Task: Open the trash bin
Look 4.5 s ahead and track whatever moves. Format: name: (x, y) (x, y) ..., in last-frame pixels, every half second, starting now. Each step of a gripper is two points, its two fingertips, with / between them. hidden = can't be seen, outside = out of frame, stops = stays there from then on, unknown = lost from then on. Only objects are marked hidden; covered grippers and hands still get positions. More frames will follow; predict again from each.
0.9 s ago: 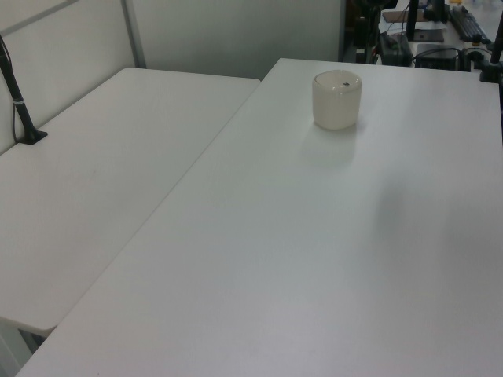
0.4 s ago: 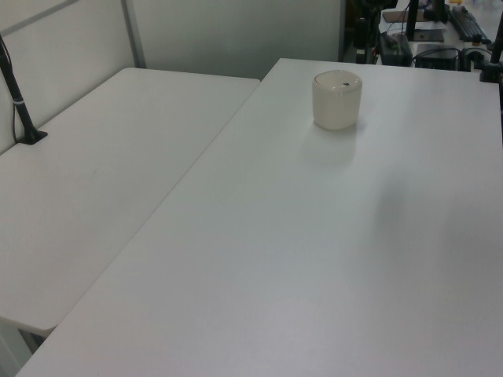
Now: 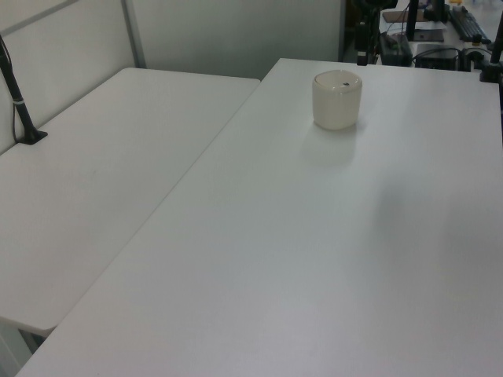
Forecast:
cream trash bin lid: (337, 79) (337, 79) (337, 79) (337, 79) (337, 79) (337, 79) (336, 76) (328, 61) stops
gripper: (369, 52)/(362, 65) (365, 63)/(365, 63) (360, 63)/(360, 63) (353, 60)/(353, 60) (350, 73)/(349, 74) (349, 84)/(348, 84) (347, 81)/(347, 82) (343, 69)/(343, 69) (352, 66)/(351, 67) (360, 64)/(355, 73)

